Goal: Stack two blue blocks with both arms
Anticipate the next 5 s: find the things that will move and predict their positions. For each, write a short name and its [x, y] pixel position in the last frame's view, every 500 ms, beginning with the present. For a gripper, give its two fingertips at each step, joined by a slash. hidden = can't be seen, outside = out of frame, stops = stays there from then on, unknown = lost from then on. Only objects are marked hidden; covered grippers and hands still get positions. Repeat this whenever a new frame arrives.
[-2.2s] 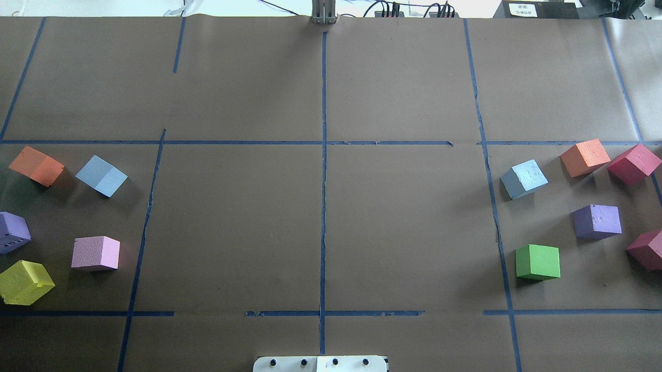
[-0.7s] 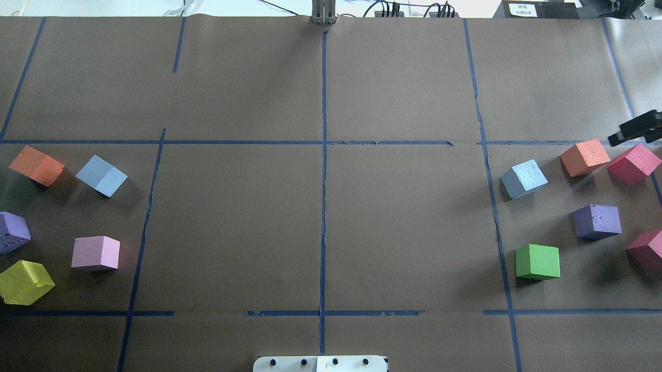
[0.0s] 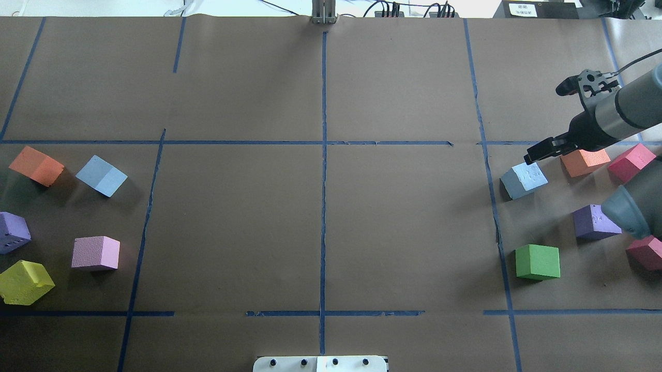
light blue block: [523, 179] [507, 175] [490, 171] [474, 167] [428, 171] [380, 177] [332, 182] stops
robot's left gripper: outside outside outside outside outside outside outside outside outside outside/[17, 147] [62, 149]/[87, 168]
robot's right gripper: [524, 162]/[557, 153] [514, 178]/[547, 168] [508, 184]/[536, 175] [448, 167]/[468, 164] [336, 166]/[358, 170] [314, 172]/[335, 178] [317, 179]/[338, 184] [317, 182]/[341, 186] [311, 170]/[351, 175] [392, 146]/[439, 156] [436, 147]/[482, 154]

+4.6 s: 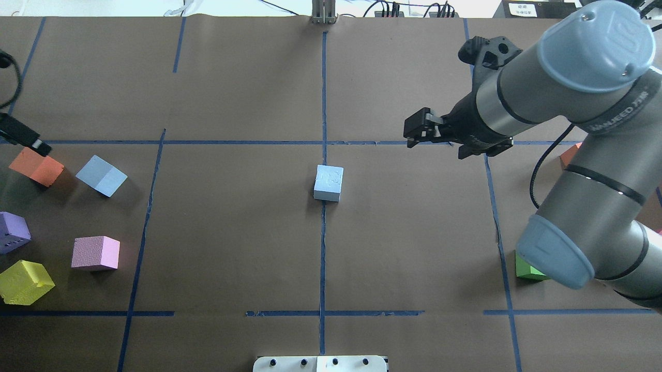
light blue block: [101, 176] [101, 176] [101, 176] [101, 176] [101, 176] [103, 176] [162, 160] [249, 159] [308, 175] [326, 176] [328, 175]
robot's left gripper: [15, 142]/[42, 152] [66, 150]/[91, 170] [75, 155]/[100, 174] [83, 165]/[108, 184] [88, 174]/[113, 193] [99, 175]/[119, 191] [147, 155]/[166, 162] [249, 164]/[273, 168] [300, 182]/[325, 185] [314, 183]/[337, 187] [317, 182]/[340, 186]
robot's right gripper: [408, 144]/[454, 154] [437, 147]/[483, 154] [438, 148]/[483, 155] [439, 149]/[484, 156] [439, 151]/[483, 157] [438, 153]/[482, 159] [449, 149]/[493, 155] [504, 138]/[549, 139] [533, 140]/[578, 139] stops

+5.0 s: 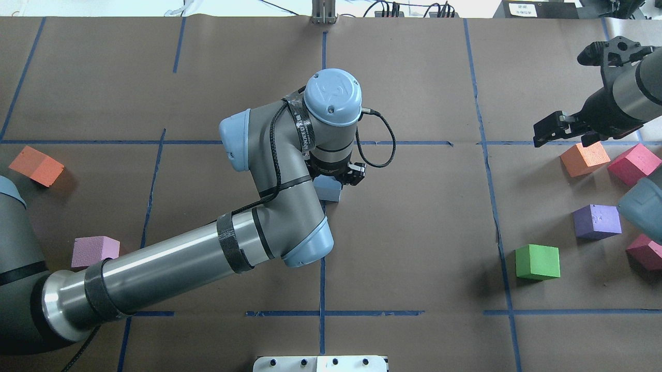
robot's left gripper: [317, 182]/[340, 186] [316, 182]/[339, 186] [319, 181]/[341, 185] [319, 181]/[342, 185] [315, 170]/[352, 177] [299, 130]/[340, 135] [207, 115]/[249, 127] [35, 103]/[71, 123] outside outside outside
robot's right gripper: [536, 143]/[581, 142] [537, 143]/[581, 142] [535, 142]/[579, 142] [535, 142]/[578, 142] [535, 143]/[579, 142] [538, 145]/[582, 144] [572, 135]/[615, 132] [654, 121]/outside outside stops

